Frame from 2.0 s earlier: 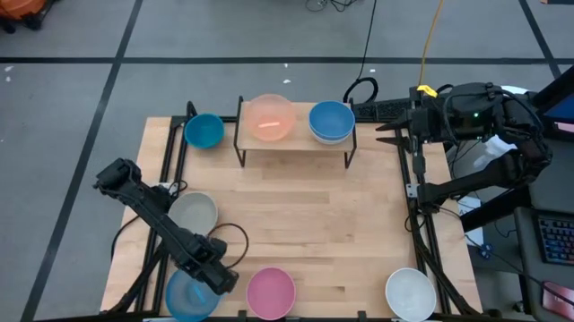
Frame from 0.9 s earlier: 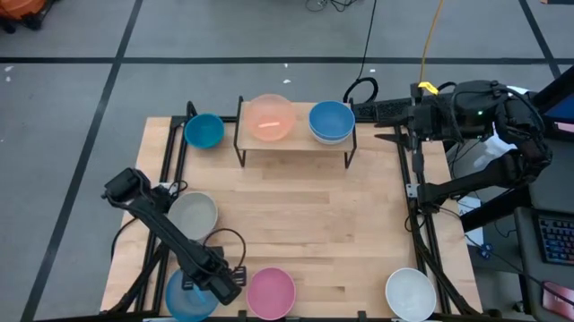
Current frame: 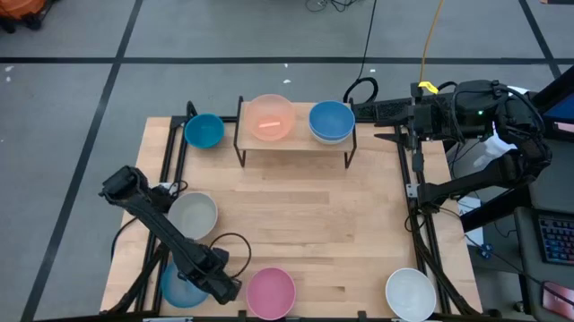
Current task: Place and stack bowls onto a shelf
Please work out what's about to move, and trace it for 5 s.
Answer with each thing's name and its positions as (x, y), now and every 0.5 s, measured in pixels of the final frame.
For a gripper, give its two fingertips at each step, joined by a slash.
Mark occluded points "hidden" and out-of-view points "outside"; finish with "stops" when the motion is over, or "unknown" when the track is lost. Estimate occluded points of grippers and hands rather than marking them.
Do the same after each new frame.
translucent blue bowl: (187, 283) (178, 263) (208, 191) (223, 144) (234, 114) (248, 102) (254, 105) (260, 107) stops
robot's left gripper: (213, 290)/(213, 290) (203, 273)/(204, 273) (218, 219)/(218, 219) (226, 173)/(226, 174) (233, 142)/(233, 142) (246, 130)/(246, 131) (253, 133)/(253, 134) (252, 129)/(252, 131) (250, 125)/(250, 129) stops

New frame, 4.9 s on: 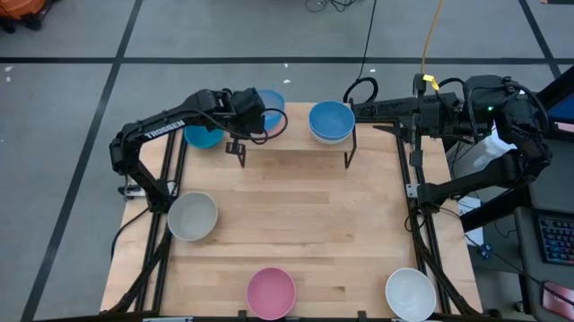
robot's left gripper: (250, 123)/(249, 129) (253, 127)/(252, 133) (252, 129)/(251, 135) (251, 122)/(250, 129) (251, 125)/(250, 132) (251, 124)/(251, 130) (251, 122)/(250, 128) (250, 124)/(248, 130) (250, 124)/(249, 131) (245, 130)/(245, 136) (223, 146)/(224, 152)

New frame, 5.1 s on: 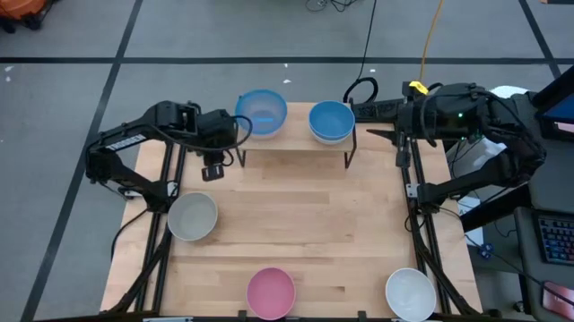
grey bowl: (192, 216) (192, 216) (192, 216) (192, 216) (192, 216) (192, 216) (192, 216) (192, 216) (192, 216) (196, 216) (195, 191)
robot's left gripper: (224, 151)/(224, 158) (223, 155)/(227, 160) (224, 166)/(229, 169) (214, 202)/(217, 203) (205, 212)/(209, 214) (212, 221)/(214, 222) (212, 220)/(215, 222) (212, 220)/(219, 223) (214, 225)/(219, 227) (217, 226)/(218, 227) (217, 203)/(217, 203)

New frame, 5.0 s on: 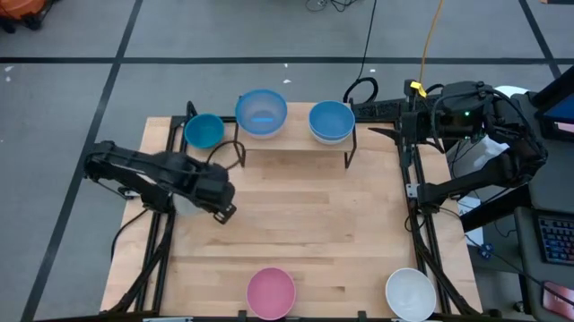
grey bowl: (195, 191) (222, 143) (224, 102) (243, 95) (255, 103) (258, 105) (262, 109) stops
robot's left gripper: (217, 203)/(217, 203) (228, 167)/(228, 167) (223, 128)/(223, 129) (239, 116)/(239, 116) (250, 127)/(250, 128) (250, 123)/(250, 126) (252, 123)/(252, 131) (237, 119)/(238, 128) (212, 98)/(220, 103) (198, 93)/(206, 96) (196, 120)/(204, 123)

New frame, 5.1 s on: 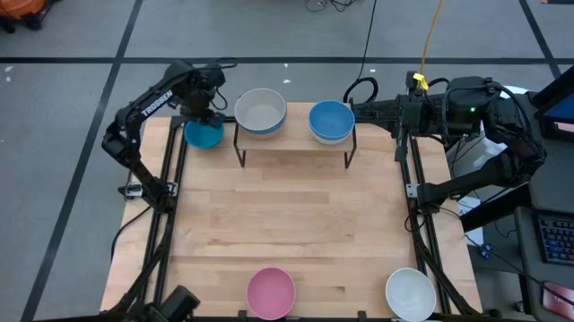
robot's left gripper: (196, 122)/(203, 125) (187, 131)/(195, 131) (187, 132)/(195, 132) (185, 137)/(193, 140) (196, 132)/(202, 137) (194, 137)/(198, 143) (191, 149)/(194, 155) (199, 143)/(201, 150) (199, 146)/(200, 152) stops

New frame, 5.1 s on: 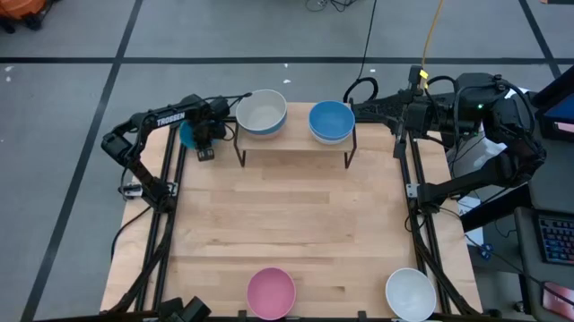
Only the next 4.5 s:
teal bowl: (198, 132) (190, 134) (200, 140) (206, 149) (211, 155) stops
robot's left gripper: (202, 148)/(202, 149) (196, 149)/(196, 150) (190, 136)/(190, 136) (189, 140)/(189, 140) (193, 157)/(193, 157) (201, 160)/(202, 164) (205, 167)/(205, 173) (208, 168)/(208, 175) (210, 169)/(209, 175) (212, 171)/(212, 177)

